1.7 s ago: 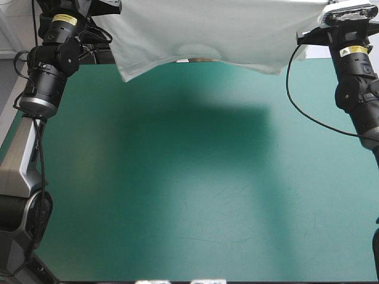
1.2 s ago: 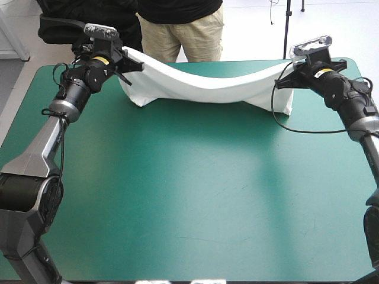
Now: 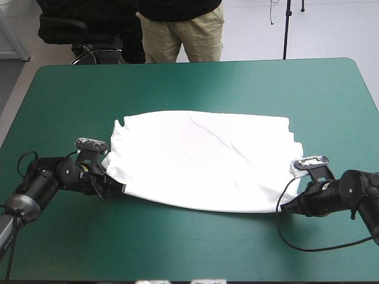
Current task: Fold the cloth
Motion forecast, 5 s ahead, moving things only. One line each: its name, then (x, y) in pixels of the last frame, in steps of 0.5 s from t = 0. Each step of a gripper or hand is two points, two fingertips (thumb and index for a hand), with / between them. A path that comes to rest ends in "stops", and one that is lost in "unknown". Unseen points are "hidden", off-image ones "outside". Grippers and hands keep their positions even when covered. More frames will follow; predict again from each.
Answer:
white cloth: (205, 160) (205, 166) (205, 173) (205, 179) stops
left gripper: (107, 169)/(108, 172) (104, 159)/(104, 167) (101, 149)/(100, 162) (98, 140)/(95, 157) (104, 142)/(102, 155) (110, 144)/(108, 152) (116, 146)/(115, 150) (135, 151)/(131, 158) (153, 155)/(146, 166) (146, 150)/(138, 163) (136, 144)/(127, 157)
right gripper: (298, 196)/(299, 193) (301, 189)/(303, 181) (305, 182)/(307, 169) (309, 175)/(311, 157) (308, 175)/(311, 158) (308, 176)/(311, 159) (307, 176)/(310, 160) (308, 178)/(311, 161) (310, 179)/(312, 164) (306, 176)/(307, 163) (301, 172)/(300, 162)

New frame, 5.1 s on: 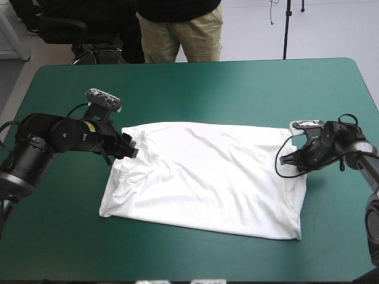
white cloth: (205, 179) (205, 179) (204, 179) (204, 179) (204, 179) (204, 179) (204, 179) (204, 179) (204, 179) (204, 179) (204, 171)
left gripper: (134, 143)/(125, 156) (131, 143)/(122, 157) (129, 147)/(120, 162) (120, 150)/(111, 166) (115, 177)/(106, 196) (113, 197)/(106, 216) (116, 206)/(113, 216) (116, 210)/(114, 213) (116, 210)/(114, 213) (116, 210)/(114, 213) (115, 182)/(115, 185)
right gripper: (300, 172)/(299, 162) (308, 161)/(307, 158) (278, 170)/(277, 166) (267, 175)/(261, 167) (276, 182)/(270, 170) (280, 186)/(274, 171) (283, 195)/(278, 181) (288, 211)/(285, 199) (290, 222)/(288, 214) (293, 233)/(291, 228) (292, 209)/(291, 205)

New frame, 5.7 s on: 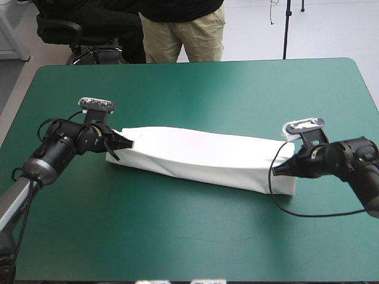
white cloth: (205, 159) (204, 151) (204, 150) (204, 150) (204, 150) (204, 150) (204, 150) (204, 150) (204, 149) (202, 145) (185, 145)
left gripper: (114, 138)/(115, 141) (125, 124)/(126, 128) (133, 110)/(130, 124) (155, 114)/(147, 127) (185, 131)/(181, 135) (197, 147)/(194, 150) (198, 148)/(195, 151) (198, 148)/(195, 151) (197, 145)/(194, 148) (187, 124)/(184, 128) (152, 103)/(149, 108)
right gripper: (291, 168)/(291, 164) (289, 135)/(288, 131) (289, 137)/(286, 124) (302, 136)/(299, 119) (328, 138)/(325, 120) (320, 150)/(317, 130) (296, 151)/(296, 139) (284, 156)/(285, 145) (279, 153)/(279, 149) (270, 141)/(271, 137) (208, 140)/(207, 137)

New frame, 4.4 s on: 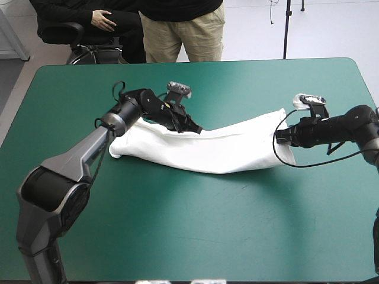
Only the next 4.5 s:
white cloth: (204, 146) (188, 145) (171, 144) (160, 143) (159, 141) (159, 141) (159, 141) (160, 142) (228, 152) (296, 163)
left gripper: (191, 127)/(189, 130) (156, 105)/(153, 110) (121, 84)/(118, 90) (99, 71)/(95, 78) (97, 70)/(94, 77) (98, 70)/(94, 77) (98, 70)/(95, 77) (98, 70)/(95, 77) (100, 70)/(97, 77) (102, 71)/(99, 78)
right gripper: (278, 141)/(279, 137) (215, 140)/(215, 137) (153, 140)/(151, 136) (128, 127)/(121, 124) (162, 109)/(150, 106) (195, 133)/(191, 123) (191, 149)/(191, 141) (192, 147)/(192, 143) (262, 162)/(262, 159) (332, 178)/(332, 174)
human hand: (111, 13)/(116, 24) (111, 13)/(116, 24) (111, 13)/(116, 24) (111, 13)/(116, 24) (111, 13)/(116, 24) (111, 13)/(116, 24) (111, 13)/(116, 24) (111, 13)/(116, 24) (102, 21)/(106, 31) (93, 28)/(96, 37)

